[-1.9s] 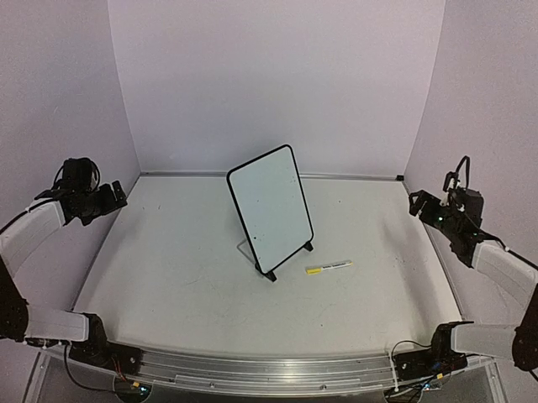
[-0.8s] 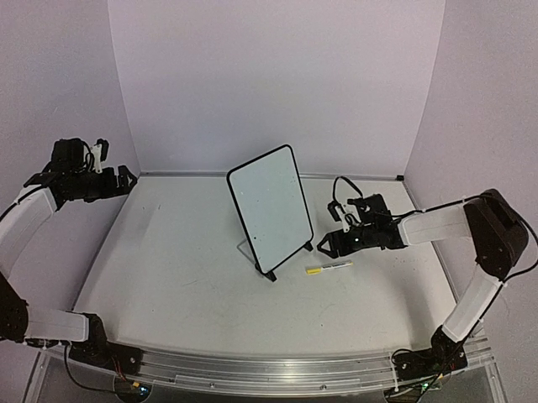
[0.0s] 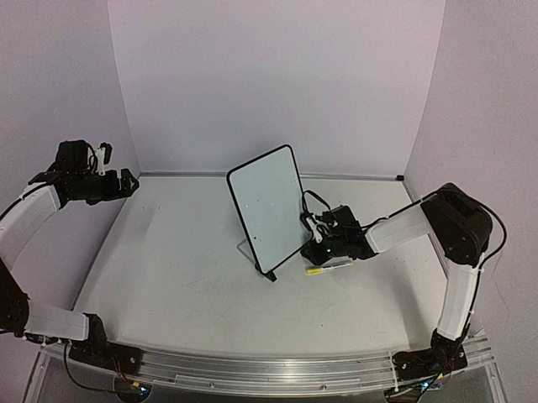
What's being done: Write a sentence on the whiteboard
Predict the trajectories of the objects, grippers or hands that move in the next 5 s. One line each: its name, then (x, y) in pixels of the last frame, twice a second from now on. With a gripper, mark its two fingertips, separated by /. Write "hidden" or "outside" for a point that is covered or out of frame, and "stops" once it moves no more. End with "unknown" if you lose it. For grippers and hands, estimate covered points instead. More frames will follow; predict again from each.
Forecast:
white marker: (332, 266) (332, 266) hidden hidden (332, 266) (332, 266) (332, 266) (331, 264) (331, 263) (335, 267) (343, 262)
yellow marker cap: (314, 271) (314, 271) hidden hidden (314, 271) (313, 271) (313, 271) (313, 271) (317, 273) (330, 280) (344, 279)
left gripper: (138, 186)/(138, 182) (139, 186)/(139, 183) (139, 188)/(139, 184) (140, 189)/(140, 186) (140, 189)/(140, 186) (140, 189)/(140, 186) (140, 189)/(140, 186) (141, 189)/(140, 186) (143, 189)/(143, 186) (154, 192)/(153, 188) (161, 189)/(161, 186)
right gripper: (303, 255)/(303, 249) (309, 259)/(305, 249) (305, 268)/(300, 254) (302, 271)/(298, 256) (311, 264)/(310, 253) (325, 270)/(326, 260) (324, 269)/(323, 262) (324, 267)/(322, 263) (327, 266)/(324, 262) (332, 267)/(328, 265) (341, 262)/(337, 260)

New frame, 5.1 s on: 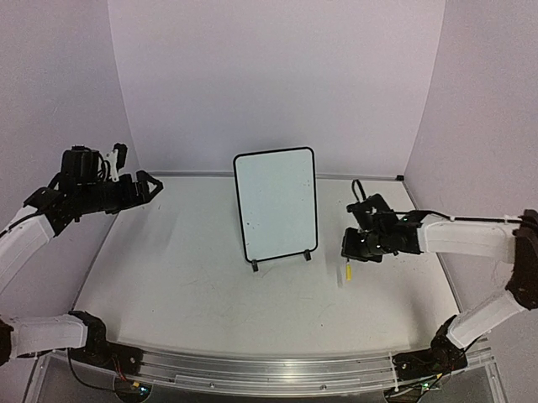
white marker: (347, 256) (338, 211) (309, 187) (299, 184) (298, 188) (300, 197) (291, 218) (295, 230) (295, 243) (291, 246) (289, 242)
yellow marker cap: (348, 274) (335, 234) (303, 212) (293, 209) (290, 214) (289, 220) (269, 236) (260, 243) (258, 253) stops
left gripper: (162, 186)/(162, 183) (217, 200)/(217, 195) (287, 217)/(286, 212) (303, 219)/(302, 215) (303, 221)/(302, 216) (301, 226)/(299, 222) (279, 243)/(278, 239) (267, 253)/(268, 249) (264, 265)/(265, 261) (263, 266)/(264, 262) (261, 262)/(262, 258)
right gripper: (346, 256)/(342, 254) (337, 207)/(336, 204) (306, 184)/(308, 182) (296, 180)/(298, 177) (294, 182)/(296, 179) (291, 186)/(294, 183) (304, 190)/(306, 186) (303, 209)/(304, 204) (291, 231)/(290, 225) (278, 242)/(276, 237) (275, 244)/(275, 240)

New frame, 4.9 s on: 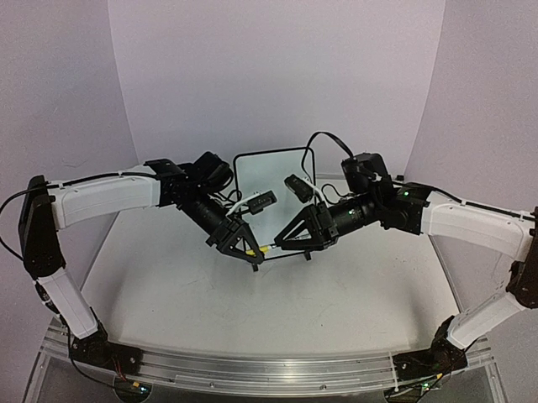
white marker: (289, 242) (288, 242) (287, 243) (292, 242) (322, 229) (335, 228) (344, 228) (346, 224) (323, 215) (291, 187) (274, 177)
yellow marker cap: (256, 251) (254, 252) (253, 253) (257, 253) (247, 264) hidden hidden (214, 288) stops
left gripper: (261, 262)/(262, 258) (261, 263)/(261, 259) (259, 264)/(260, 260) (263, 264)/(264, 260) (252, 274)/(253, 270) (239, 283)/(240, 279) (227, 291)/(228, 287) (226, 291)/(233, 282) (235, 216)/(235, 211) (237, 196)/(235, 191) (241, 193)/(238, 189)
right gripper: (276, 243)/(275, 239) (274, 247)/(273, 243) (276, 248)/(276, 245) (289, 246)/(288, 242) (318, 233)/(317, 229) (328, 230)/(327, 227) (334, 230)/(333, 227) (335, 227)/(334, 223) (314, 217)/(314, 214) (283, 190)/(282, 186) (267, 180)/(267, 176)

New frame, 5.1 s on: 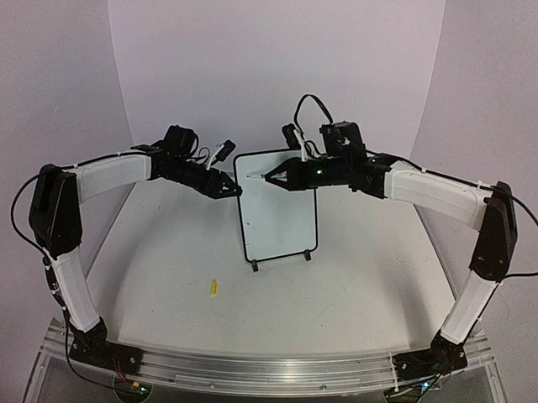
white marker: (272, 176) (270, 175) (268, 175) (266, 178) (266, 177) (265, 174) (266, 166) (269, 164) (273, 174) (275, 174) (277, 167)
right gripper: (265, 179)/(265, 175) (263, 177)/(263, 174) (261, 177)/(261, 174) (260, 179)/(260, 176) (259, 179)/(259, 176) (258, 177)/(258, 173) (259, 168)/(259, 164) (261, 165)/(261, 161) (266, 175)/(267, 172) (268, 175)/(269, 171) (269, 168)/(270, 165)

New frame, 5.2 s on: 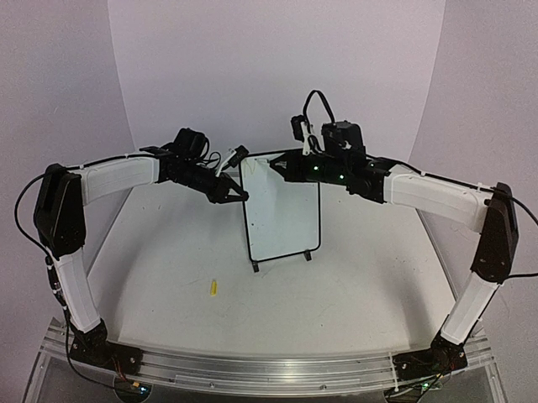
white marker: (277, 164) (281, 161) (284, 165) (284, 169) (282, 171) (284, 171) (285, 169) (285, 167) (284, 167) (283, 169) (283, 178)
right gripper: (269, 165)/(270, 161) (274, 163)/(275, 160) (276, 166)/(277, 163) (276, 170)/(277, 167) (274, 173)/(275, 170) (276, 172)/(277, 169) (277, 171)/(278, 167) (278, 169)/(279, 165) (277, 168)/(278, 165) (276, 169)/(277, 166) (276, 179)/(277, 175)

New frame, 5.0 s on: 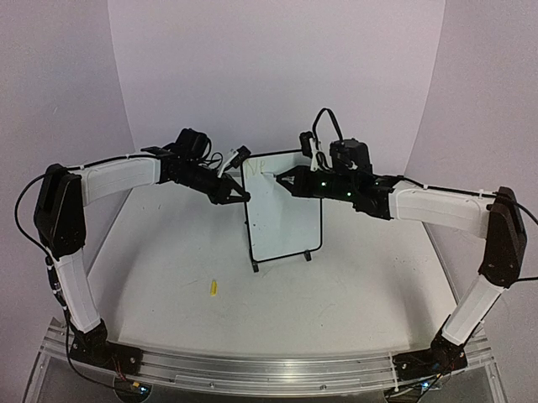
white marker: (283, 178) (288, 175) (293, 172) (291, 171) (289, 172) (291, 174) (292, 172) (293, 170) (297, 178) (298, 180) (299, 168)
right gripper: (276, 179)/(277, 175) (280, 176)/(281, 173) (285, 173)/(286, 170) (284, 173)/(285, 169) (282, 173)/(283, 170) (283, 176)/(284, 173) (284, 174)/(285, 170) (286, 171)/(287, 168) (289, 179)/(290, 175) (290, 181)/(291, 177) (292, 169)/(293, 165)

